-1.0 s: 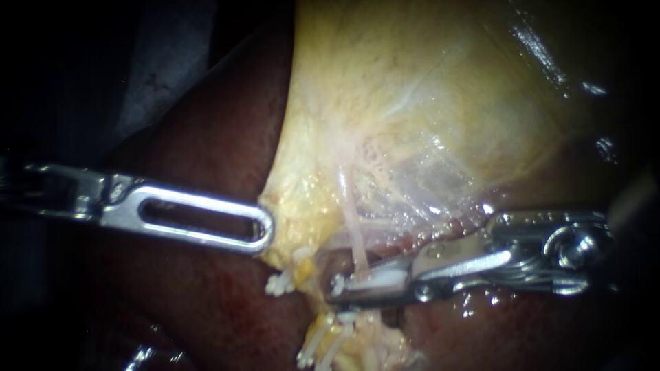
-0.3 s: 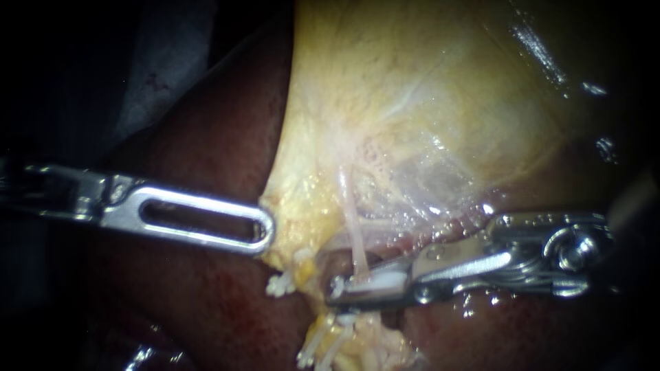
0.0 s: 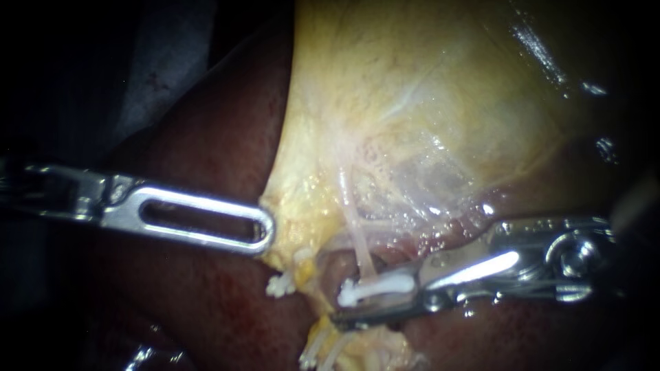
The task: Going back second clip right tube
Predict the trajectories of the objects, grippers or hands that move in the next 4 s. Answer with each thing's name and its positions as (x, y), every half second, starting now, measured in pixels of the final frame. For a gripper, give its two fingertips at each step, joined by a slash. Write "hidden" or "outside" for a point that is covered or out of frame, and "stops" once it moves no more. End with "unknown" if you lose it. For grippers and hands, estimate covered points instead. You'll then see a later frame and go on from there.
yellowish gallbladder: (428, 118) (428, 118) (428, 118) (428, 118) (428, 118) (428, 118) (431, 118) (438, 118) (447, 117)
left gripper: (274, 234)/(271, 239) (274, 234)/(271, 239) (275, 234)/(272, 239) (275, 234)/(272, 239) (277, 236)/(274, 241) (279, 236)/(276, 242) (289, 240)/(286, 245) (312, 247)/(308, 252) (341, 254)/(337, 259)
right gripper: (332, 321)/(342, 272) (336, 334)/(345, 264) (326, 339)/(337, 262) (338, 330)/(339, 257) (379, 313)/(381, 245) (402, 282)/(400, 209) (423, 256)/(420, 176) (432, 253)/(426, 169) (436, 251)/(429, 168)

